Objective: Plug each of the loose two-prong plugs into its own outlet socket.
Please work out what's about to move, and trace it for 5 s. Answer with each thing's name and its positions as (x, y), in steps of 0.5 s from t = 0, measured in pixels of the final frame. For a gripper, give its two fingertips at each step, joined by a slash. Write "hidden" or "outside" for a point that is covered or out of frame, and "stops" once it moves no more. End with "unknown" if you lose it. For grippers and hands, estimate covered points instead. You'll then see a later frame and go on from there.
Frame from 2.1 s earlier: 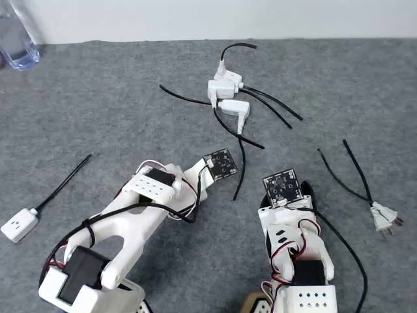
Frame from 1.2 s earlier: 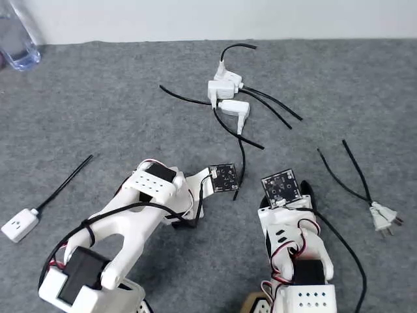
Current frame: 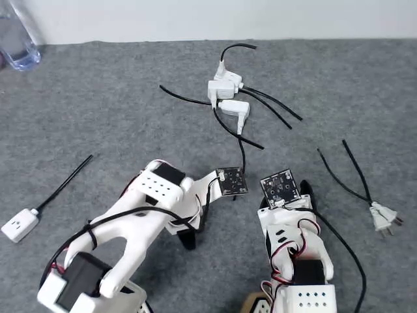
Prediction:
white outlet socket with black cord: (171, 225) (169, 221) (170, 223) (172, 224) (171, 215) (167, 204) (165, 194) (164, 192) (163, 191) (164, 192) (178, 203)
left gripper: (182, 213)/(191, 248) (179, 209)/(191, 242) (176, 211)/(184, 243) (175, 212)/(181, 240) (171, 202)/(179, 225) (167, 191)/(175, 209) (159, 181)/(167, 196) (159, 179)/(168, 198) (162, 179)/(172, 204) (166, 179)/(175, 204) (182, 191)/(186, 216)

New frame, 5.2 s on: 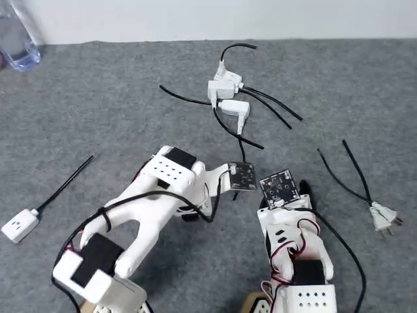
white outlet socket with black cord: (183, 207) (183, 217) (184, 228) stops
white two-prong plug with black cord: (369, 200) (369, 200) (369, 200) (369, 200) (369, 200) (369, 200) (369, 200) (369, 200) (369, 200) (369, 199) (373, 189)
left gripper: (189, 196)/(191, 220) (189, 205)/(191, 234) (189, 215)/(191, 248) (177, 170)/(192, 194) (83, 163)/(124, 162) (96, 200)/(127, 202) (99, 204)/(132, 208) (101, 204)/(134, 209) stops
right gripper: (267, 194)/(304, 181) (268, 194)/(305, 181) (268, 194)/(306, 181) (268, 194)/(306, 181) (271, 196)/(309, 185) (316, 195)/(360, 190) (359, 199)/(407, 194) (367, 205)/(406, 195) (375, 211)/(404, 197) (379, 212)/(396, 200) (384, 201)/(393, 193)

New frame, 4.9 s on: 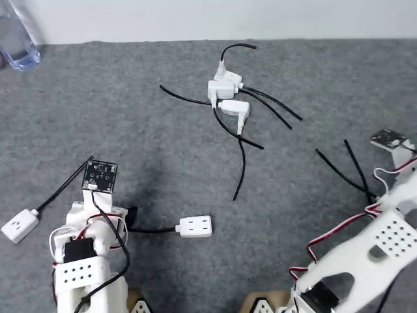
white two-prong plug with black cord: (368, 193) (395, 173) (346, 176) (297, 178) (280, 187) (273, 180) (271, 185) (274, 182) (274, 190) (269, 203) (268, 202)
right gripper: (381, 206)/(391, 198) (395, 182)/(403, 176) (340, 185)/(349, 183) (285, 188)/(295, 189) (267, 195)/(277, 198) (263, 195)/(273, 194) (262, 204)/(272, 201) (262, 195)/(272, 195) (261, 199)/(271, 200) (262, 218)/(273, 215) (261, 192)/(357, 162)

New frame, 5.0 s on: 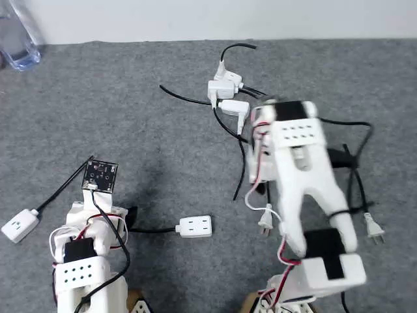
white two-prong plug with black cord: (268, 202) (268, 202) (268, 202) (268, 202) (268, 202) (266, 205) (262, 210) (257, 215) (257, 216) (259, 214) (263, 219)
right gripper: (261, 192)/(357, 162) (284, 201)/(354, 180) (308, 211)/(352, 198) (298, 222)/(326, 199) (287, 232)/(301, 201) (278, 237)/(284, 204) (270, 239)/(274, 208) (262, 241)/(264, 211) (264, 235)/(265, 207) (267, 227)/(268, 204) (264, 232)/(269, 214)

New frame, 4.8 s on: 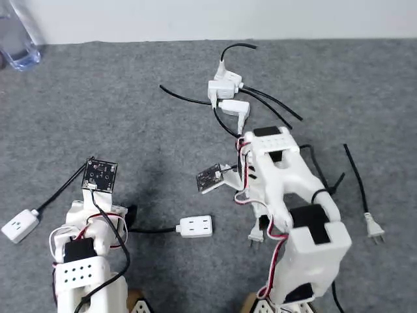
white two-prong plug with black cord: (259, 214) (268, 226) (273, 227) (274, 228) (274, 228) (278, 233) (280, 237) (281, 237) hidden hidden (285, 209)
right gripper: (263, 226)/(266, 207) (267, 241)/(274, 223) (275, 248)/(272, 219) (285, 251)/(268, 226) (279, 250)/(262, 231) (276, 248)/(266, 238) (277, 248)/(270, 240) (275, 238)/(272, 227) (274, 224)/(273, 213) (272, 224)/(270, 208) (271, 232)/(269, 206)

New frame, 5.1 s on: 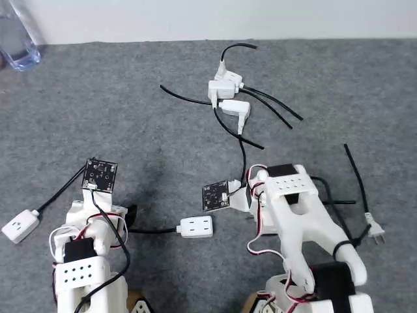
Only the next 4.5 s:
white two-prong plug with black cord: (285, 209) (285, 209) (285, 208) (285, 207) (285, 207) (284, 208) (284, 208) (284, 210) (280, 214) (276, 219)
left gripper: (102, 203)/(136, 205) (102, 203)/(136, 205) (102, 203)/(136, 205) (102, 203)/(136, 205) (102, 203)/(136, 205) (102, 203)/(136, 205) (102, 203)/(136, 205) (102, 203)/(136, 205) (108, 205)/(141, 209) (113, 206)/(146, 214)
right gripper: (271, 233)/(268, 206) (272, 233)/(268, 206) (270, 228)/(268, 205) (270, 223)/(268, 204) (270, 221)/(267, 205) (268, 222)/(265, 205) (267, 223)/(263, 205) (267, 225)/(264, 207) (264, 226)/(262, 210) (260, 227)/(260, 212)

